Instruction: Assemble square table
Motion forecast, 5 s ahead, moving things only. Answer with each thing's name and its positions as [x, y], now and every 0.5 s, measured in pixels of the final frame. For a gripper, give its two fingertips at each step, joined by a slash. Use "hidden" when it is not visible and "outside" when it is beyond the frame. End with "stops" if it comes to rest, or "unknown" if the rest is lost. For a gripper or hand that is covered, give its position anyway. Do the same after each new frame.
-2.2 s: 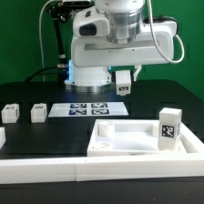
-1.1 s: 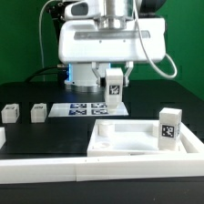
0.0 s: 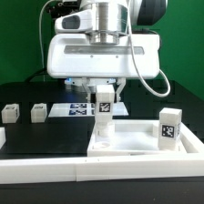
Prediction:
white table leg with tags: [105, 107] [99, 103] [99, 106] [106, 111] [105, 114] [105, 120] [106, 124] [109, 125] [111, 126] stops
white square tabletop: [136, 140] [136, 140] [136, 140] [136, 140] [136, 140] [136, 139] [136, 139] [131, 138] [126, 137] stops
white table leg with tags: [170, 129] [170, 129] [170, 129] [170, 129] [170, 129] [170, 129] [170, 128] [167, 124] [165, 121] stops
gripper: [94, 103]/[110, 103] [93, 99]/[110, 98] [91, 99]/[108, 100] [96, 107]/[113, 108] [95, 111]/[113, 112] [96, 114]/[113, 115] [97, 120]/[114, 121] [100, 122]/[117, 123] [95, 122]/[125, 124] [91, 122]/[128, 124] [88, 102]/[127, 103]

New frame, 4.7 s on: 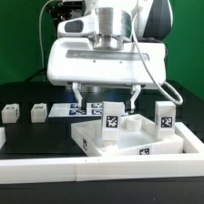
white table leg with tags: [111, 126] [111, 126] [111, 126] [110, 126] [108, 126] [108, 126] [112, 126] [114, 126] [115, 126] stops
white square tabletop: [126, 137] [126, 137] [126, 137] [126, 137] [125, 137] [124, 137] [127, 137] [129, 137] [130, 138] stops
white table leg with tags: [165, 121] [165, 121] [165, 121] [165, 121] [165, 121] [164, 121] [167, 121] [169, 122] [170, 122] stops
gripper: [87, 114]/[126, 116] [91, 104]/[129, 104] [90, 110]/[129, 108] [88, 113]/[127, 110] [99, 114]/[117, 113] [99, 114]/[117, 114] [103, 114]/[119, 116] [105, 114]/[119, 117] [106, 114]/[116, 117] [107, 114]/[112, 118] [103, 113]/[119, 121]

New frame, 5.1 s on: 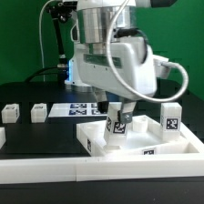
white table leg with tags: [117, 127] [117, 127] [117, 127] [117, 127] [116, 127] [115, 127] [112, 128] stops
gripper: [105, 113]/[122, 121] [102, 115]/[134, 120] [100, 117]/[139, 119] [98, 120]/[138, 118] [107, 120]/[125, 119] [107, 120]/[124, 119] [104, 120]/[121, 121] [106, 120]/[121, 122] [110, 120]/[119, 123] [113, 119]/[119, 124] [105, 118]/[131, 124]

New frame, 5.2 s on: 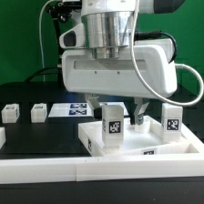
gripper: [102, 119]/[133, 124] [98, 120]/[137, 121] [95, 121]/[135, 120] [105, 121]/[123, 121] [105, 121]/[122, 122] [107, 121]/[119, 123] [113, 120]/[120, 124] [112, 119]/[122, 125] [103, 119]/[131, 125] [96, 121]/[134, 123] [97, 122]/[130, 122]

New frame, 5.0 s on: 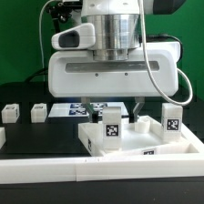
gripper: [97, 122]/[130, 122] [104, 122]/[122, 122] [105, 122]/[120, 124] [110, 122]/[120, 125] [115, 122]/[119, 126] [110, 120]/[126, 128] [103, 121]/[134, 126] [93, 122]/[130, 123] [91, 124]/[130, 122] [101, 124]/[120, 123] [102, 123]/[119, 124]

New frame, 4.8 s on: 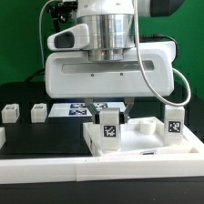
gripper: [102, 123]/[119, 123] [103, 123]/[118, 125] [111, 122]/[119, 126] [116, 122]/[120, 126] [103, 121]/[126, 128] [98, 122]/[133, 125] [93, 123]/[132, 123] [103, 123]/[121, 123] [104, 123]/[121, 124] [108, 122]/[120, 125] [115, 122]/[120, 126]

